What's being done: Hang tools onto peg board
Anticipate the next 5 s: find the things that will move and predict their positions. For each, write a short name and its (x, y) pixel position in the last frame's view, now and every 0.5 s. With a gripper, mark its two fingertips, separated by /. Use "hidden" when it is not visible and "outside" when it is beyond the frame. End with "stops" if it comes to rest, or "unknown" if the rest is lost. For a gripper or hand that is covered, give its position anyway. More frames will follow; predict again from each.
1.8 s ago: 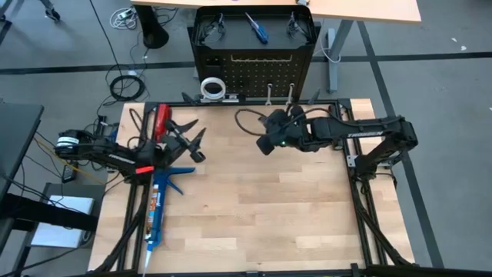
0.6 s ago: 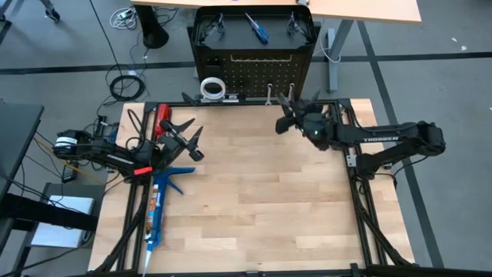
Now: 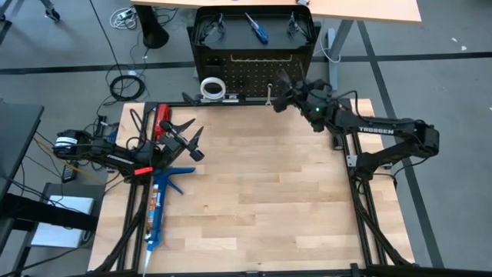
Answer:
metal scraper with black handle: (284, 78) (285, 65) (287, 59) (289, 57) (277, 62) (276, 63) (277, 63) (278, 64) stops
robot's right gripper: (283, 81)/(289, 79) (277, 67)/(283, 65) (285, 63)/(291, 62) (284, 62)/(290, 63) (271, 64)/(277, 64) (270, 60)/(276, 60) (271, 63)/(277, 63) (276, 64)/(281, 64) stops

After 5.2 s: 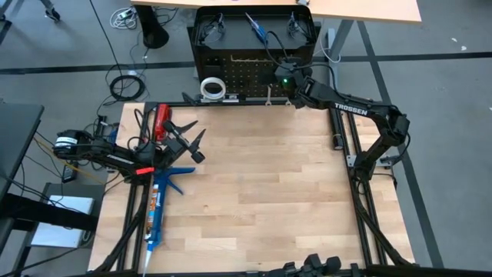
metal scraper with black handle: (281, 63) (284, 63) (284, 63) (284, 63) (284, 63) (278, 67) (275, 80) (276, 85) (280, 84) (282, 82) (283, 80)
robot's left gripper: (198, 121)/(206, 129) (198, 121)/(206, 129) (198, 121)/(206, 129) (198, 121)/(206, 129) (198, 121)/(206, 129) (198, 121)/(206, 129) (198, 121)/(206, 129) (198, 121)/(206, 129) (198, 120)/(206, 128) (196, 115)/(204, 122) (193, 108)/(202, 114)
robot's right gripper: (275, 64)/(282, 64) (272, 63)/(278, 62) (271, 63)/(278, 62) (271, 62)/(278, 61) (269, 62)/(277, 61) (262, 71)/(270, 69) (262, 87)/(269, 83) (267, 90)/(270, 85) (269, 89)/(269, 82) (268, 90)/(267, 77) (269, 92)/(271, 80)

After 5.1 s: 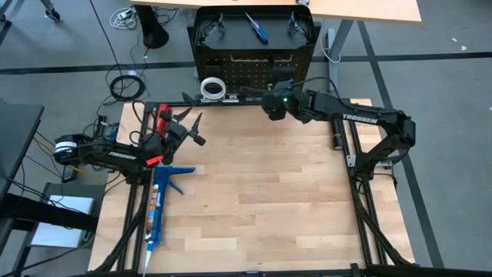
metal scraper with black handle: (284, 79) (282, 80) (280, 80) (281, 81) (285, 85) (283, 96) (280, 87) (276, 76) (274, 70) stops
robot's left gripper: (193, 107)/(202, 113) (207, 125)/(214, 132) (219, 131)/(224, 140) (232, 137)/(235, 147) (214, 112)/(217, 123) (205, 101)/(209, 112) (209, 80)/(216, 90) (211, 78)/(218, 87) stops
robot's right gripper: (268, 91)/(271, 79) (265, 94)/(272, 83) (262, 95)/(269, 86) (256, 99)/(264, 93) (262, 89)/(269, 89) (277, 86)/(279, 90) (273, 78)/(275, 84) (272, 72)/(276, 77) (270, 67)/(274, 72) stops

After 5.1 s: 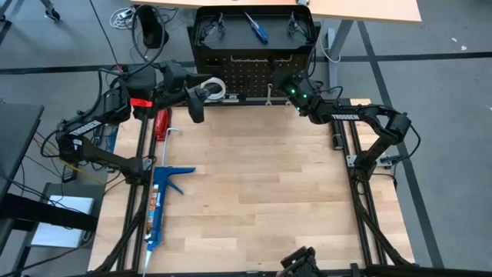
metal scraper with black handle: (274, 68) (274, 68) (274, 68) (273, 67) (273, 67) (263, 80) (253, 93) (245, 103) (244, 101) stops
robot's left gripper: (212, 75)/(218, 84) (212, 75)/(218, 84) (212, 74)/(218, 84) (212, 74)/(218, 84) (212, 74)/(218, 83) (212, 76)/(218, 86) (213, 81)/(219, 91) (222, 88)/(227, 98) (229, 96)/(233, 106) (229, 96)/(233, 106) (226, 93)/(229, 103)
robot's right gripper: (271, 66)/(274, 71) (271, 65)/(273, 70) (272, 65)/(273, 67) (272, 65)/(273, 67) (271, 64)/(271, 66) (263, 71)/(263, 72) (244, 89)/(244, 89) (242, 110)/(242, 110) (240, 119)/(240, 119) (241, 109)/(240, 109) (243, 95)/(243, 95)

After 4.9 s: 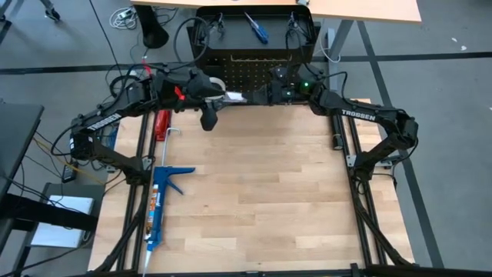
metal scraper with black handle: (241, 98) (243, 102) (242, 102) (242, 105) (244, 102) (243, 92) (246, 88) (248, 91) (251, 92) (255, 92) (260, 87)
robot's left gripper: (226, 93)/(230, 103) (223, 95)/(226, 107) (231, 95)/(232, 112) (233, 103)/(233, 109) (232, 100)/(233, 106) (231, 91)/(233, 97) (237, 87)/(239, 93) (241, 89)/(242, 96) (244, 88)/(246, 94) (246, 90)/(248, 96) (241, 75)/(246, 87)
robot's right gripper: (243, 95)/(242, 95) (244, 99)/(244, 100) (243, 101)/(243, 102) (243, 103)/(243, 103) (246, 91)/(246, 92) (252, 88)/(254, 90) (251, 95)/(252, 98) (247, 92)/(248, 94) (251, 89)/(252, 90) (251, 90)/(251, 90) (257, 84)/(257, 85)

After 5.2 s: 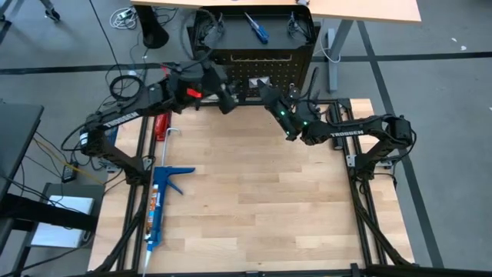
metal scraper with black handle: (261, 85) (268, 76) (268, 75) (266, 71) (266, 67) stops
robot's left gripper: (231, 66)/(239, 79) (217, 61)/(226, 72) (215, 64)/(223, 75) (213, 64)/(221, 75) (211, 64)/(220, 76) (211, 64)/(220, 76) (210, 63)/(219, 75) (210, 63)/(219, 75) (210, 63)/(219, 75) (205, 60)/(214, 72) (204, 62)/(213, 73)
robot's right gripper: (259, 81)/(259, 82) (267, 70)/(267, 71) (273, 65)/(274, 67) (261, 60)/(262, 62) (264, 57)/(265, 59) (264, 59)/(265, 61) (267, 57)/(268, 60) (268, 56)/(268, 59) (267, 54)/(269, 60) (266, 54)/(268, 59) (264, 56)/(266, 63)

